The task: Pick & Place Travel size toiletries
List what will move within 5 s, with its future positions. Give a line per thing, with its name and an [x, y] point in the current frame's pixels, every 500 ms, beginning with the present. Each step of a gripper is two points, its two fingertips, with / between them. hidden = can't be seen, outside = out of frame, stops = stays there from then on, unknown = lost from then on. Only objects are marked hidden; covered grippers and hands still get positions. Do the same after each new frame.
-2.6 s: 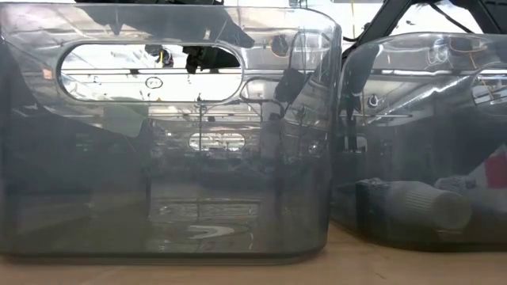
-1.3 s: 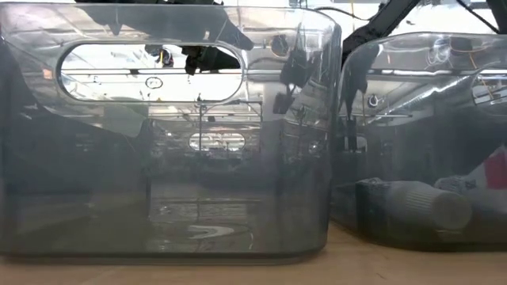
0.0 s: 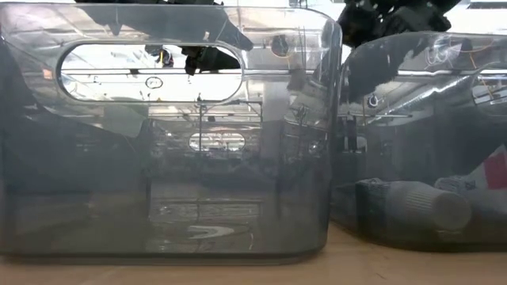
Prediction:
white toothpaste tube: hidden hidden hidden [355, 8] [360, 20] [356, 65] [362, 72] [368, 79] [369, 83] stops
robot's right gripper: [339, 84]/[335, 87] [358, 57]/[352, 62] [378, 28]/[368, 35] [378, 20]/[369, 27] [378, 23]/[368, 30] [377, 60]/[368, 67] [383, 69]/[373, 76] [385, 73]/[375, 79] [388, 77]/[378, 83] stops

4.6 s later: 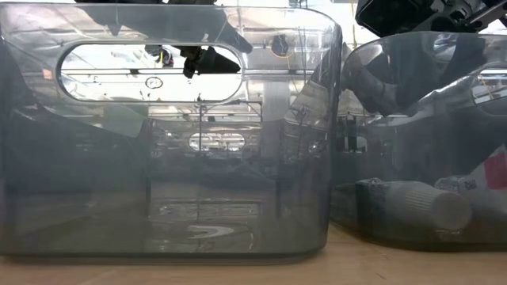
white toothpaste tube: [369, 83] [369, 101] [376, 184] stops
robot's left gripper: [241, 69]/[251, 51] [241, 69]/[251, 51] [241, 69]/[252, 51] [227, 90]/[243, 75] [238, 116]/[258, 107] [252, 160]/[273, 156] [228, 174]/[248, 176] [229, 171]/[247, 175] [234, 173]/[244, 174] [244, 139]/[254, 139] [241, 60]/[250, 56]
robot's right gripper: [390, 76]/[376, 84] [390, 75]/[375, 84] [376, 62]/[356, 76] [377, 1]/[359, 17] [357, 26]/[346, 36] [358, 36]/[348, 44] [358, 36]/[348, 44] [358, 37]/[349, 44] [358, 37]/[349, 44] [362, 42]/[352, 49] [381, 28]/[371, 37]

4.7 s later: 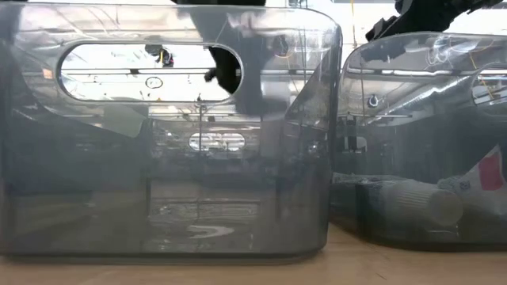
translucent gray plastic bin: [165, 133] [165, 133] [165, 133] [179, 133] stops
robot's left gripper: [250, 105]/[259, 104] [214, 43]/[223, 34] [84, 10]/outside [22, 1]/outside [99, 21]/[100, 20] [206, 46]/[208, 44] [215, 117]/[226, 116] [217, 155]/[230, 157] stops
robot's right gripper: [370, 38]/[360, 46] [384, 26]/[374, 34] [387, 23]/[377, 32] [387, 23]/[377, 32] [387, 23]/[377, 32] [387, 23]/[376, 32] [398, 14]/[386, 23] [431, 11]/[414, 22] [429, 26]/[413, 36] [399, 56]/[392, 63] [392, 71]/[387, 75]

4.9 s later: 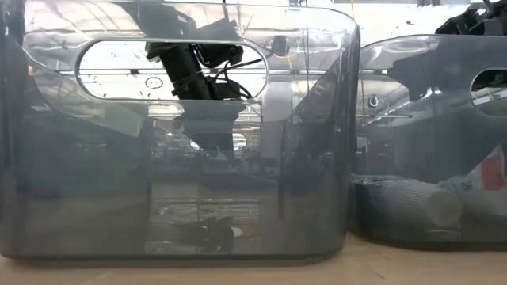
dark blue tube: hidden hidden hidden hidden [218, 172] [222, 130] [226, 91] [223, 67] [210, 32] [206, 38] [210, 71]
robot's left gripper: [217, 155]/[231, 156] [210, 161]/[223, 163] [204, 185]/[218, 189] [206, 187]/[214, 190] [205, 178]/[211, 180] [217, 129]/[223, 128] [237, 96]/[240, 93] [231, 73]/[230, 64] [207, 43]/[203, 26] [198, 48]/[196, 29] [201, 89]/[199, 76]

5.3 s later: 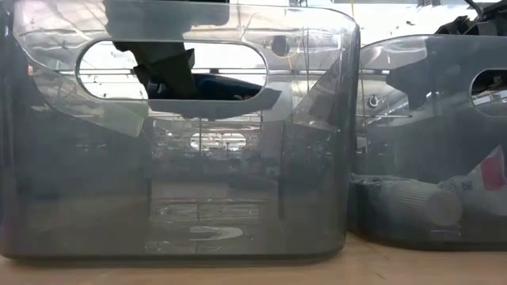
dark blue tube: [212, 91] [214, 94] [210, 128] [205, 185] [206, 194] stops
robot's left gripper: [192, 114]/[189, 103] [194, 116]/[192, 105] [191, 118]/[190, 105] [192, 121]/[189, 100] [222, 63]/[217, 36] [214, 79]/[216, 65] [194, 103]/[200, 91] [194, 102]/[201, 92] [203, 111]/[214, 96] [241, 107]/[251, 103] [245, 168]/[252, 171]

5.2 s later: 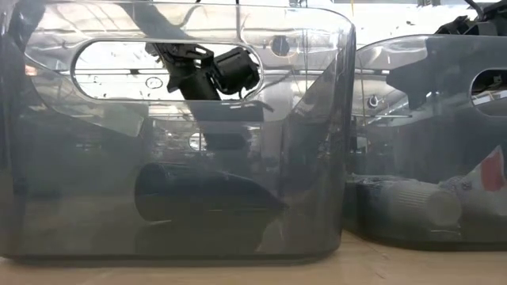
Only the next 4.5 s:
dark toiletry bottle: hidden hidden hidden hidden hidden hidden [255, 154] [254, 107] [248, 84] [243, 60]
robot's left gripper: [243, 179]/[249, 184] [250, 179]/[255, 183] [251, 182]/[255, 183] [252, 182]/[255, 183] [252, 182]/[255, 183] [256, 175]/[259, 176] [258, 148]/[261, 147] [257, 112]/[258, 109] [249, 100]/[248, 93] [225, 78]/[219, 62]

